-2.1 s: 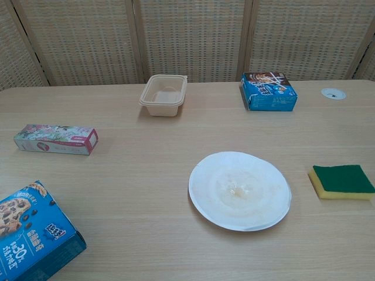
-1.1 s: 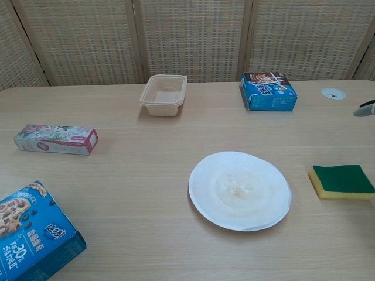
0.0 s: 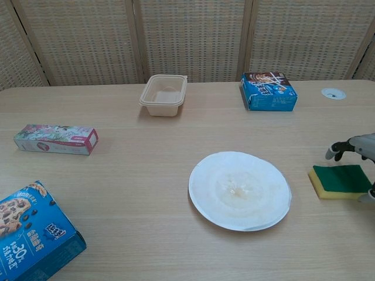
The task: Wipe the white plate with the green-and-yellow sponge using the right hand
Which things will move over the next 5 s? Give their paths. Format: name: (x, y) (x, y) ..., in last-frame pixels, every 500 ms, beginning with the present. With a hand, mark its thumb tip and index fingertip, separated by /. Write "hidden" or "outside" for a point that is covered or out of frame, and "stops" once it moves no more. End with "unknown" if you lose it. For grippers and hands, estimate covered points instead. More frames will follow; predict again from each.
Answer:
green-and-yellow sponge: (342, 182) (341, 176) (307, 149) (252, 146) (232, 175) (239, 181) (243, 186) (240, 177) (245, 175) (250, 182) (241, 170)
white plate: (240, 191) (240, 191) (240, 191) (240, 191) (240, 191) (242, 193) (245, 196) stops
right robot hand: (359, 200)/(328, 157) (349, 190)/(334, 162) (318, 160)/(299, 137) (267, 147)/(239, 134) (246, 172)/(218, 162) (253, 180)/(224, 170) (257, 186)/(228, 176) (254, 181)/(225, 167) (257, 185)/(230, 166) (260, 194)/(235, 171) (255, 172)/(227, 159)

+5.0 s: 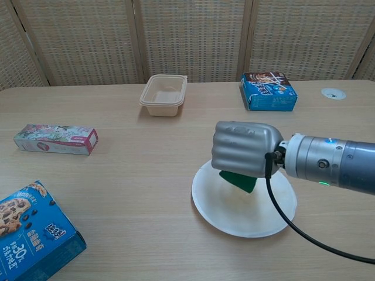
green-and-yellow sponge: (242, 170) (224, 164) (215, 184) (206, 181) (211, 191) (214, 194) (216, 179) (227, 181) (233, 190) (235, 186) (235, 174)
white plate: (244, 197) (244, 197) (244, 197) (245, 197) (247, 197) (253, 199) (250, 200) (250, 200) (251, 201) (253, 203) (251, 207)
right robot hand: (257, 171)/(228, 159) (233, 180)/(218, 150) (217, 201)/(212, 167) (205, 196)/(203, 165) (210, 205)/(208, 176) (214, 209)/(212, 179) (215, 194)/(214, 164) (225, 195)/(225, 166) (231, 204)/(231, 176) (233, 201)/(232, 171) (234, 190)/(232, 159)

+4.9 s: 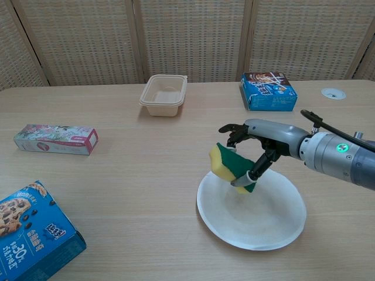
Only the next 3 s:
green-and-yellow sponge: (233, 168) (239, 195) (240, 198) (232, 168) (258, 133) (290, 135) (285, 137)
right robot hand: (231, 183)/(231, 153) (242, 211)/(236, 179) (242, 213)/(236, 183) (232, 184)/(229, 153) (258, 146)/(255, 120) (296, 144)/(284, 112) (295, 142)/(277, 95)

